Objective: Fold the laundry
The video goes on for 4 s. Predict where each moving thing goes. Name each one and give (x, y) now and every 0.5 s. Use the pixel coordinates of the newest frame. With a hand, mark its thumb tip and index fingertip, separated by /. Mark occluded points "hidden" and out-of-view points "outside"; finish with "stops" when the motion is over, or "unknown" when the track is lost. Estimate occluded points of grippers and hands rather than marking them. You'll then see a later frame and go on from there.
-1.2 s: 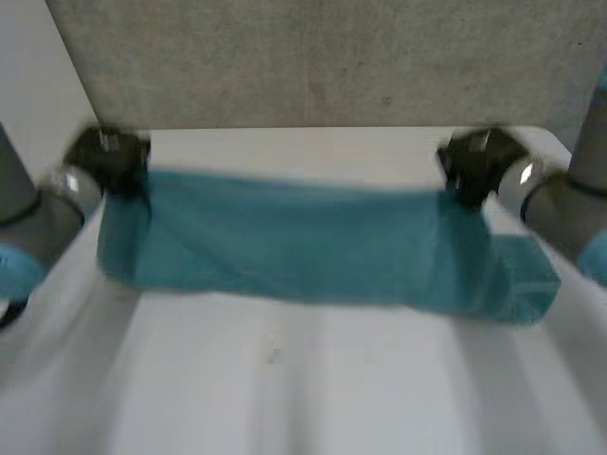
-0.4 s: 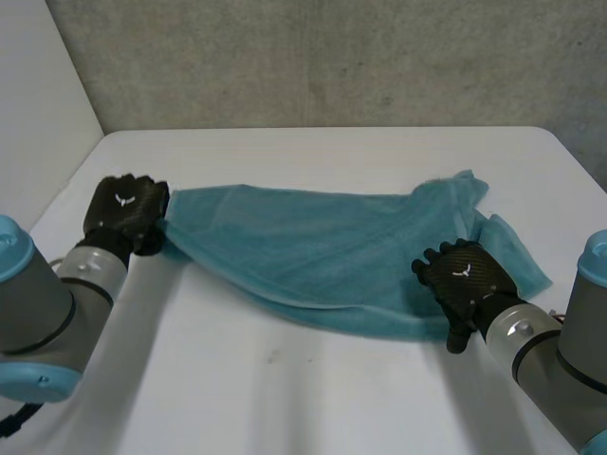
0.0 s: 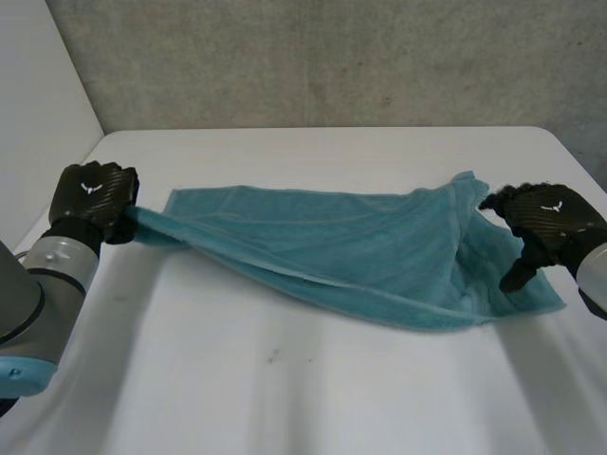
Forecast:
left black robot hand: (130, 226)/(134, 205) (127, 228)/(130, 207) (124, 230)/(127, 209) (122, 231)/(125, 211) (123, 232)/(126, 212) (122, 236)/(126, 216) (114, 267)/(119, 246) (131, 248)/(137, 228) (162, 216)/(174, 169)
right black robot hand: (506, 287)/(481, 206) (511, 299)/(491, 234) (516, 310)/(501, 263) (521, 318)/(509, 284) (525, 305)/(514, 277) (552, 270)/(543, 253) (605, 271)/(600, 247) (579, 269)/(570, 249) (557, 209)/(554, 159)

